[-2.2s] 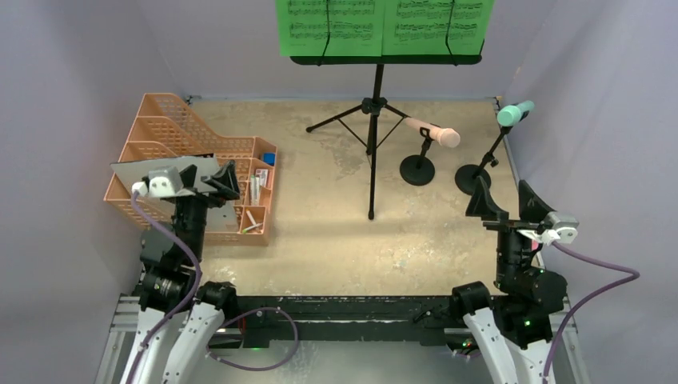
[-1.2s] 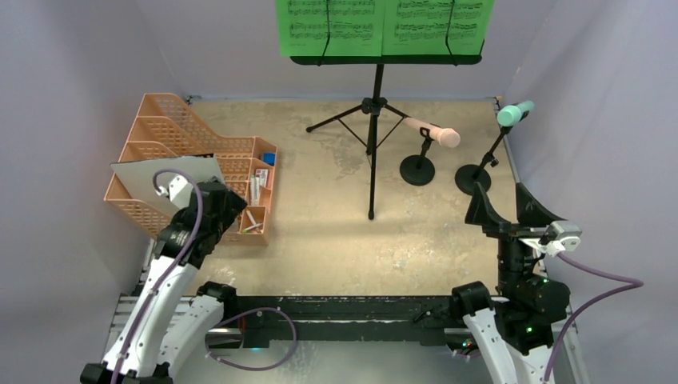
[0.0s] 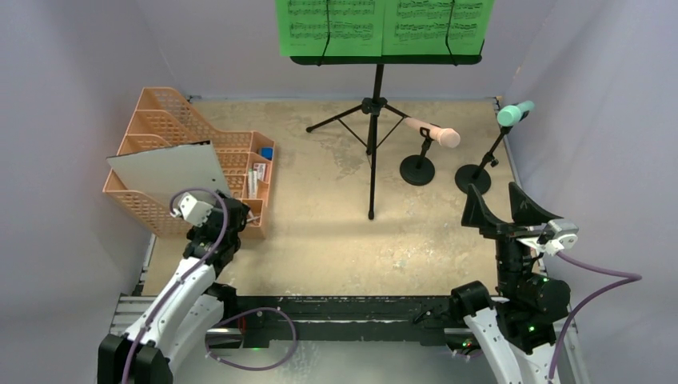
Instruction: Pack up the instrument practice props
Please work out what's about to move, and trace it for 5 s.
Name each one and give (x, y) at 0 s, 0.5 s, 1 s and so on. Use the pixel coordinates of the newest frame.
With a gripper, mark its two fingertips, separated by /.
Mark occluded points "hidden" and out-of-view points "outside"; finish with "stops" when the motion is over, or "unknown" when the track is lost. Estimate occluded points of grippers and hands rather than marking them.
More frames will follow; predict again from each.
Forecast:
orange desk organizer: (189, 169) (196, 141) (202, 128) (208, 115) stops
robot's left gripper: (217, 230)/(235, 203) (220, 191)/(240, 168) (234, 160)/(258, 143) (236, 149)/(265, 138) (244, 156)/(278, 157) (238, 158)/(273, 158) (243, 159)/(277, 160) stops
robot's right gripper: (471, 182)/(509, 179) (470, 182)/(508, 179) (442, 169)/(477, 166) (406, 170)/(435, 167) (387, 158)/(415, 154) (378, 129)/(407, 126) (414, 149)/(444, 152) (412, 148)/(439, 150) (414, 135)/(437, 136) (415, 133)/(430, 132) (421, 138)/(428, 138)

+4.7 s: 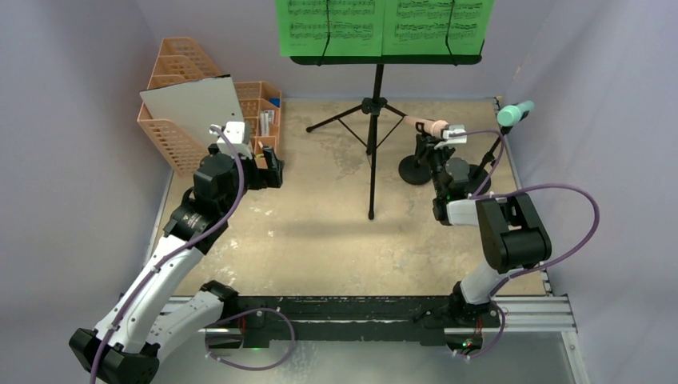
robot's right gripper: (417, 134)/(427, 133) (422, 139)/(431, 138) (415, 152)/(441, 151) (408, 167)/(435, 164) (384, 176)/(414, 167) (391, 165)/(423, 153) (399, 158)/(430, 143) (413, 148)/(445, 133) (411, 143)/(440, 126) (415, 142)/(438, 121) (423, 138)/(439, 118)

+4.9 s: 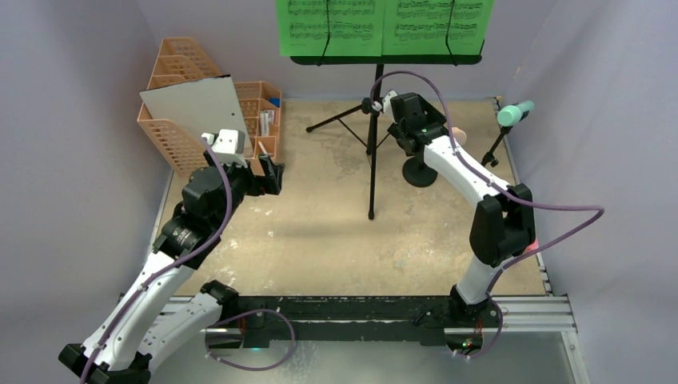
pink toy microphone: (439, 130) (437, 130) (436, 129) (436, 130) (437, 130) (438, 130) (439, 129) (438, 132) (439, 140) (435, 155) (431, 171)
black round-base microphone stand: (422, 161) (422, 160) (422, 159) (422, 159) (422, 159) (423, 159) (424, 158) (423, 160) (423, 164) (416, 177) (402, 193)
robot's right gripper: (424, 137)/(440, 117) (423, 132)/(434, 117) (424, 132)/(435, 118) (428, 137)/(439, 121) (424, 140)/(441, 122) (429, 130)/(450, 113) (428, 131)/(450, 118) (425, 138)/(442, 129) (428, 139)/(440, 132) (423, 152)/(436, 145) (413, 167)/(427, 159)

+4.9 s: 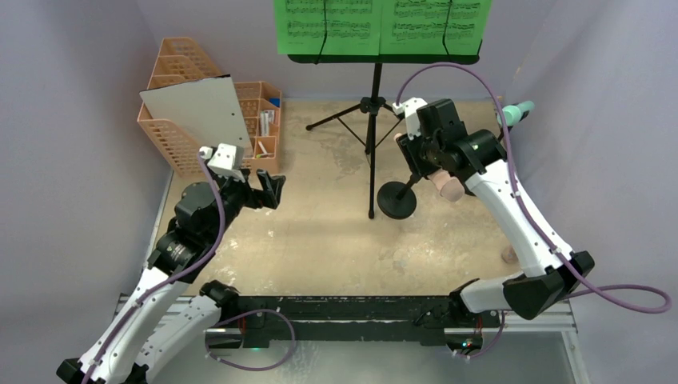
pink toy microphone: (431, 170) (429, 181) (420, 189) (410, 195) (397, 199) (373, 198) (337, 185) (325, 178) stops
black round-base microphone stand: (403, 191) (402, 206) (394, 215) (383, 223) (374, 231) (356, 231) (330, 214) (322, 204) stops
robot's left gripper: (250, 169)/(284, 177) (254, 169)/(287, 177) (253, 168)/(287, 177) (254, 168)/(287, 177) (253, 168)/(286, 177) (252, 168)/(285, 177) (245, 168)/(279, 175) (237, 169)/(272, 174) (243, 169)/(277, 176) (275, 185)/(303, 189) (294, 211)/(318, 219)
robot's right gripper: (413, 166)/(427, 158) (412, 179)/(425, 171) (405, 186)/(417, 177) (391, 195)/(401, 185) (381, 205)/(389, 192) (355, 209)/(362, 196) (325, 191)/(330, 178) (313, 183)/(318, 169) (315, 180)/(327, 154) (334, 194)/(347, 167) (330, 193)/(342, 169)

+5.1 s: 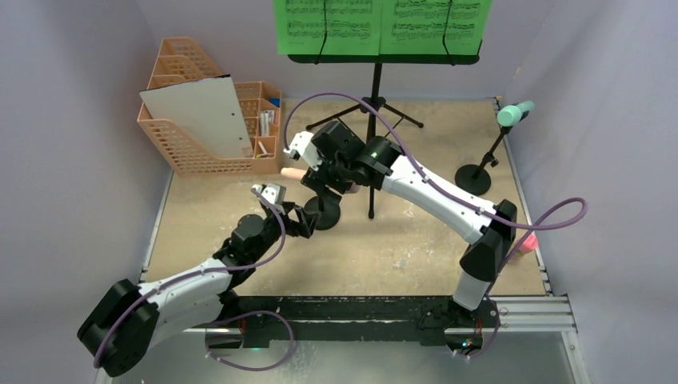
pink toy microphone: (322, 178) (322, 178) (323, 178) (324, 177) (325, 178) (330, 181) (334, 183) (337, 184) (340, 184) (341, 183) (353, 193)
black round-base microphone stand: (321, 203) (321, 203) (322, 203) (323, 203) (325, 203) (329, 206) (334, 208) (336, 209) (334, 206) (329, 203) (310, 189)
robot's left gripper: (295, 202)/(319, 212) (305, 187)/(328, 199) (313, 178)/(334, 190) (321, 179)/(330, 184) (321, 179)/(329, 183) (326, 182)/(333, 187) (329, 183)/(336, 188) (331, 184)/(338, 189) (330, 183)/(338, 187) (323, 180)/(331, 183) (306, 171)/(315, 173)
robot's right gripper: (328, 193)/(340, 169) (329, 190)/(339, 172) (331, 191)/(339, 176) (333, 191)/(340, 177) (334, 191)/(341, 177) (340, 197)/(348, 183) (343, 198)/(351, 185) (347, 200)/(355, 187) (349, 202)/(358, 189) (348, 201)/(357, 189) (357, 206)/(366, 193)

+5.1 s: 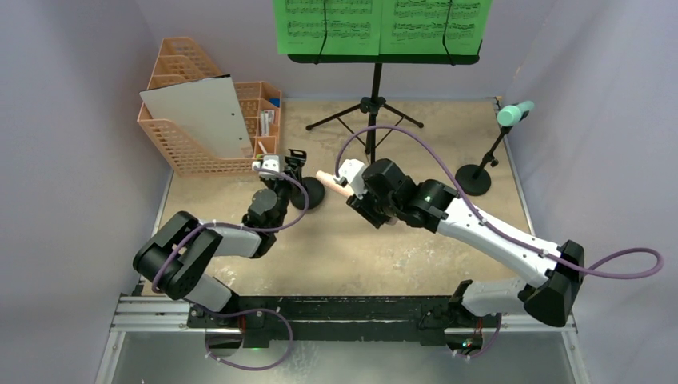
black round-base microphone stand: (303, 184) (304, 183) (307, 182) (307, 182) (307, 182) (292, 184) (235, 191) (204, 201) stops
robot's left gripper: (290, 165)/(299, 165) (294, 164)/(302, 164) (294, 164)/(306, 166) (287, 173)/(305, 176) (295, 172)/(310, 175) (286, 171)/(292, 172) (218, 177)/(223, 174) (188, 193)/(192, 188) (179, 194)/(195, 174) (181, 188)/(195, 161) (210, 151)/(239, 137)

